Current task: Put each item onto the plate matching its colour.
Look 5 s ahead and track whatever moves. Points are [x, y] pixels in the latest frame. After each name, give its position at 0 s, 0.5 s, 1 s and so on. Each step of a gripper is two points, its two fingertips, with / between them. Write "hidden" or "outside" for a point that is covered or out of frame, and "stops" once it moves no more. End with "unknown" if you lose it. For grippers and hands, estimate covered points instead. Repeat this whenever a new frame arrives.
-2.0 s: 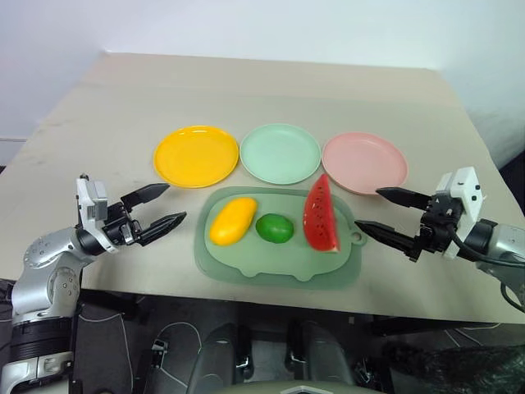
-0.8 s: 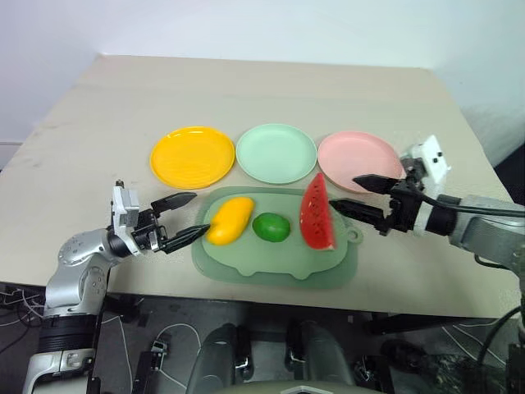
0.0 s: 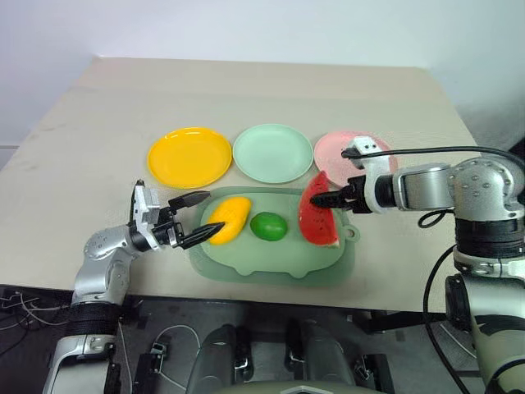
red watermelon slice: [317, 213] [322, 219] [346, 179] [354, 155] [355, 154] stops
green lime: [268, 227] [268, 227] [267, 227] [266, 227] [262, 227] [262, 227] [262, 227] [262, 227] [262, 227] [262, 226] [264, 171]
left gripper: [211, 193]/[226, 222] [212, 194]/[226, 222] [208, 190]/[223, 220] [203, 190]/[218, 219] [199, 190]/[215, 220] [195, 189]/[212, 219] [191, 193]/[208, 222] [185, 198]/[197, 232] [174, 194]/[187, 227] [171, 182]/[186, 214] [172, 187]/[189, 217]
right gripper: [326, 195]/[310, 200] [316, 211]/[304, 220] [338, 175]/[325, 181] [349, 152]/[340, 156] [352, 140]/[338, 146] [347, 112]/[323, 133] [279, 185]/[274, 222] [266, 194]/[260, 229] [258, 209]/[251, 243] [259, 211]/[253, 236] [264, 154]/[255, 183]

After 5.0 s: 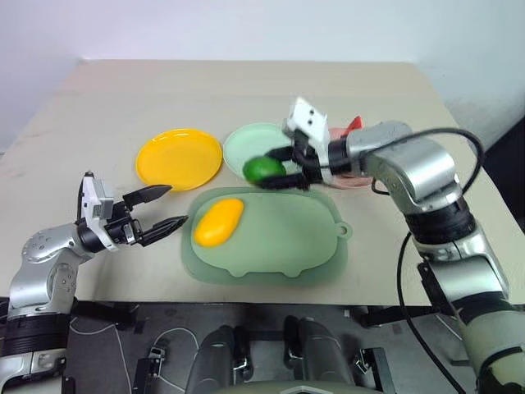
green lime: [264, 171] [258, 144] [261, 150] [263, 155] [270, 158] [274, 159] [278, 159] stops
yellow mango: [218, 222] [216, 222] [214, 222] [213, 222] [218, 221] [223, 220] [228, 219] [230, 218] [230, 223] [235, 223] [238, 221]
left gripper: [172, 187]/[189, 217] [171, 187]/[189, 216] [174, 188]/[194, 213] [178, 188]/[200, 210] [185, 193]/[208, 211] [199, 198]/[221, 215] [213, 203]/[234, 219] [219, 204]/[234, 215] [216, 211]/[230, 222] [224, 209]/[242, 226] [229, 214]/[250, 234]
right gripper: [264, 154]/[255, 183] [255, 132]/[247, 151] [270, 140]/[259, 162] [284, 149]/[270, 174] [300, 161]/[285, 190] [314, 175]/[300, 206] [328, 188]/[314, 222] [335, 190]/[320, 225] [336, 187]/[320, 221] [338, 188]/[321, 221] [341, 189]/[323, 222]

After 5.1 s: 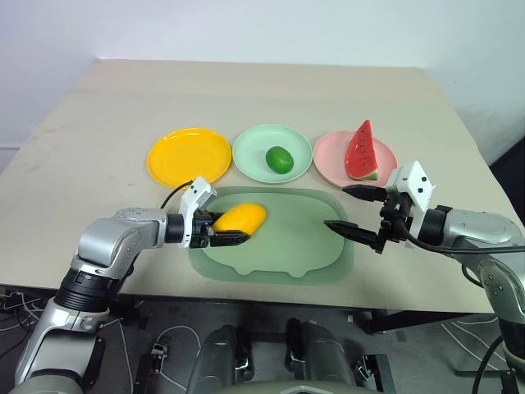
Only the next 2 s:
yellow mango: [239, 221] [227, 198] [179, 153] stops
left gripper: [230, 215]/[251, 236] [217, 199]/[240, 213] [168, 156]/[195, 161] [166, 155]/[194, 160] [159, 161]/[187, 170]

